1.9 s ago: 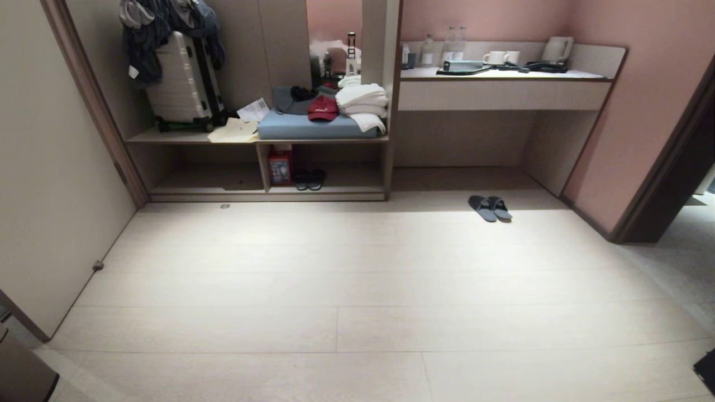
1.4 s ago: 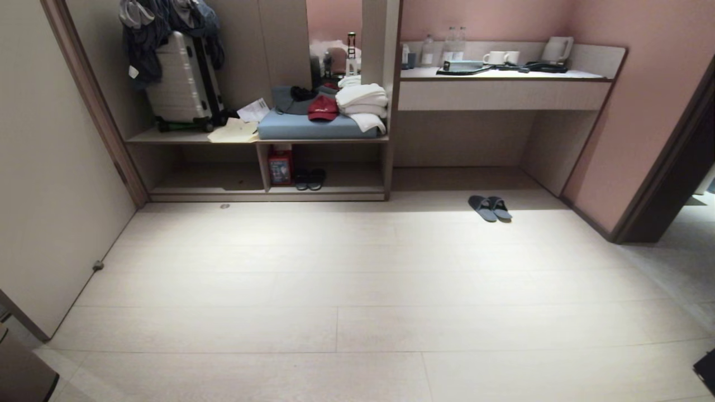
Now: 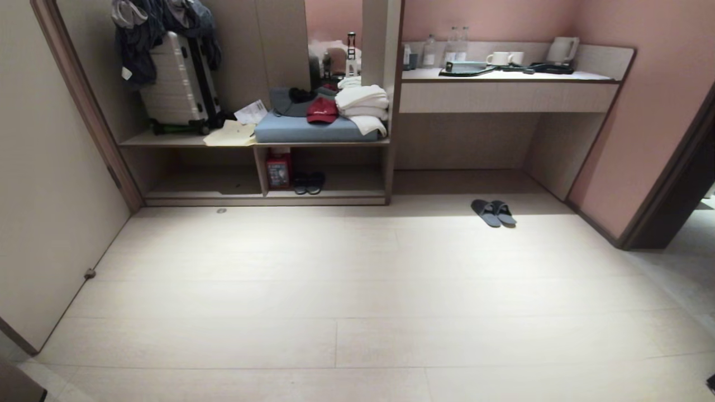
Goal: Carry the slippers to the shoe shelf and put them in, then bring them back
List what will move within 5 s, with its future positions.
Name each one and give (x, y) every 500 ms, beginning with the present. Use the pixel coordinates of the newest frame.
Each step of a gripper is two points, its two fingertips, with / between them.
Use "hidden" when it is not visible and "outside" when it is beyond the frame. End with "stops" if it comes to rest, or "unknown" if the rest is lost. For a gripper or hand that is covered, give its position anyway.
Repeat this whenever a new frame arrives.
grey slipper: (485, 213) (492, 223) (500, 233) (508, 243) (518, 256) (529, 271) (541, 287) (554, 305) (569, 326) (574, 337) (574, 345)
grey slipper: (504, 213) (512, 224) (521, 234) (529, 244) (540, 256) (552, 271) (566, 287) (581, 305) (598, 327) (603, 338) (605, 346)

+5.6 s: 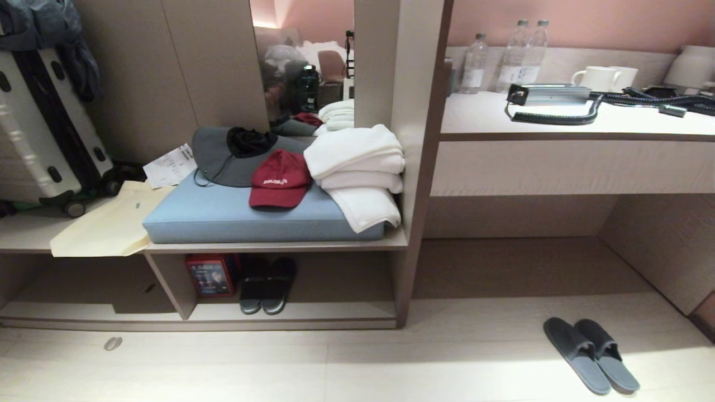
grey slipper: (575, 354) (550, 357) (525, 360) (499, 362) (473, 364) (451, 365) (449, 362) (450, 350) (451, 333) (453, 317) (457, 301)
grey slipper: (607, 355) (582, 358) (557, 362) (532, 365) (505, 366) (483, 367) (481, 364) (482, 352) (484, 336) (487, 320) (491, 305)

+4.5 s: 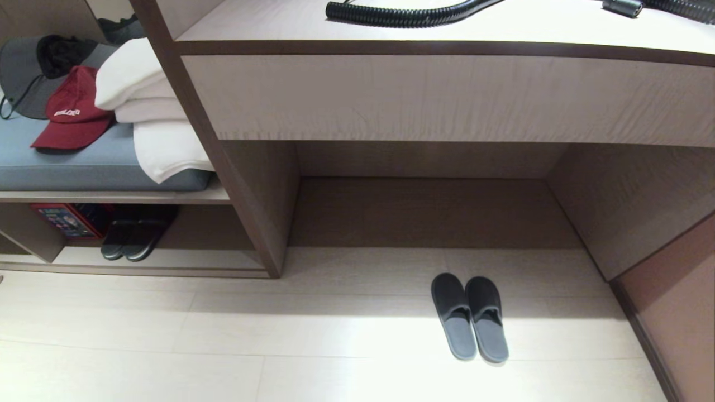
grey slipper: (454, 316) (457, 300) (461, 285) (466, 270) (473, 256) (482, 240) (493, 226) (508, 210) (526, 194) (543, 183) (545, 182)
grey slipper: (487, 319) (491, 303) (497, 289) (503, 275) (512, 260) (523, 246) (538, 231) (557, 217) (581, 202) (601, 192) (603, 191)

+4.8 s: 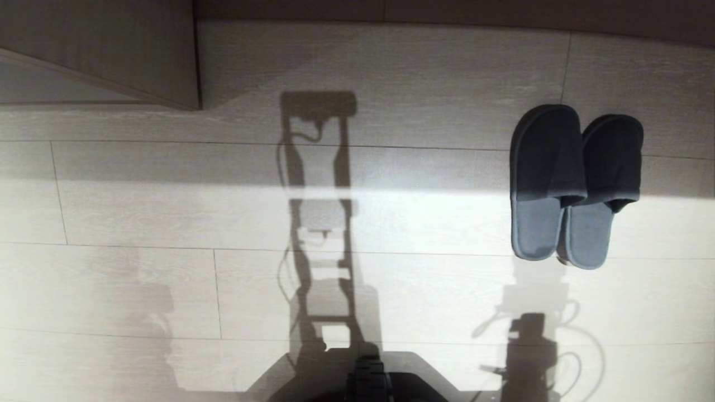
grey slipper: (545, 182) (545, 182) (545, 182) (545, 182) (545, 182) (545, 182) (544, 182) (543, 178) (541, 166) (552, 172) (597, 164)
grey slipper: (603, 191) (603, 191) (603, 191) (603, 191) (603, 191) (603, 191) (603, 191) (603, 189) (600, 182) (603, 183) (638, 176)
robot's right gripper: outside outside (643, 261)/(645, 261) (580, 231)/(607, 229) (564, 211)/(613, 209) (556, 207)/(611, 210) (554, 187)/(607, 197) (549, 175)/(601, 183) (560, 161)/(586, 164) (574, 167)/(576, 168) (611, 160)/(613, 160)

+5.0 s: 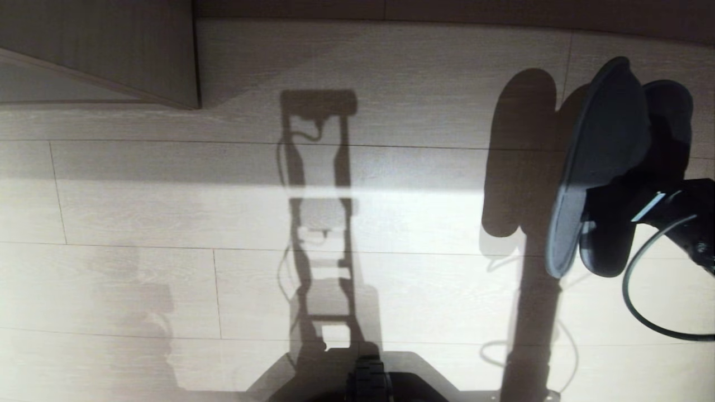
grey slipper: (597, 164) (683, 256) hidden hidden (707, 383) (699, 374) stops
grey slipper: (638, 176) (698, 323) hidden hidden hidden hidden hidden hidden hidden hidden hidden
robot's right gripper: (611, 160)/(613, 160) (697, 208)/(699, 207) outside outside outside outside stops

